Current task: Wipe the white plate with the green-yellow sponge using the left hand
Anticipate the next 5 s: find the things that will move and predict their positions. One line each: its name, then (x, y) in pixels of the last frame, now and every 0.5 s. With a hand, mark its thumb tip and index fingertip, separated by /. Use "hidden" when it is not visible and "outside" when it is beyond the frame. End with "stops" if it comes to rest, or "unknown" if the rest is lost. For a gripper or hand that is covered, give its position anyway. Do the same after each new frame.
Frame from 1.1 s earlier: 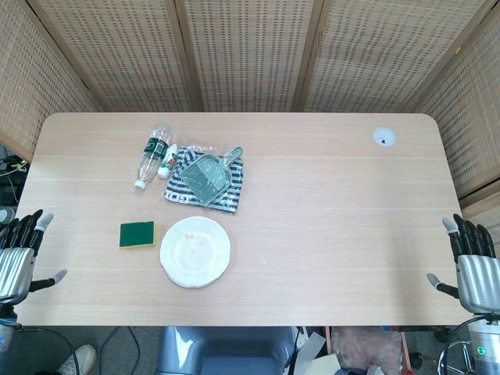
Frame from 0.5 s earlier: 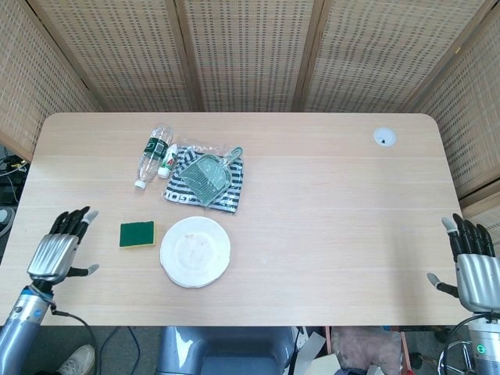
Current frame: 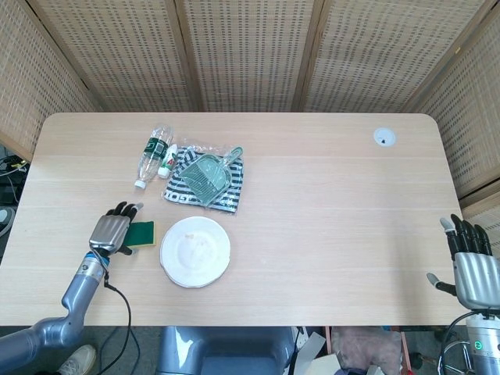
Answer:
green-yellow sponge: (137, 234) (137, 234) (138, 234) (158, 230) (184, 227) (193, 233) (193, 240) (199, 236) (206, 238) (209, 235) (212, 232)
left robot hand: (134, 252)/(143, 204) (141, 250)/(151, 213) (145, 247)/(152, 217) (164, 241)/(168, 212) (190, 236)/(191, 209) (200, 241)/(201, 215) (200, 248)/(203, 223) (204, 245)/(208, 220) (211, 248)/(215, 223) (215, 244)/(219, 219) (217, 241)/(221, 215)
right robot hand: (427, 273)/(441, 218) (427, 273)/(440, 218) (427, 273)/(441, 218) (427, 273)/(441, 217) (430, 272)/(444, 217) (433, 270)/(450, 215) stops

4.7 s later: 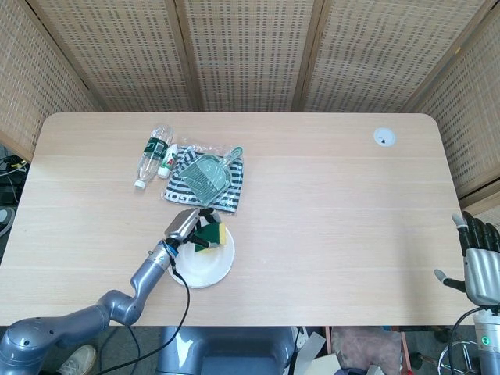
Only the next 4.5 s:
green-yellow sponge: (210, 237) (212, 229) (213, 230) (212, 233) (207, 242) (220, 233) (221, 237) (204, 220) (170, 221) (137, 230)
left robot hand: (216, 246)/(220, 221) (218, 238)/(222, 212) (219, 239)/(223, 214) (219, 243)/(224, 218) (216, 253)/(222, 228) (226, 245)/(233, 220) (229, 249)/(235, 224) (211, 232)/(217, 206) (174, 234)/(185, 200) (138, 245)/(154, 202)

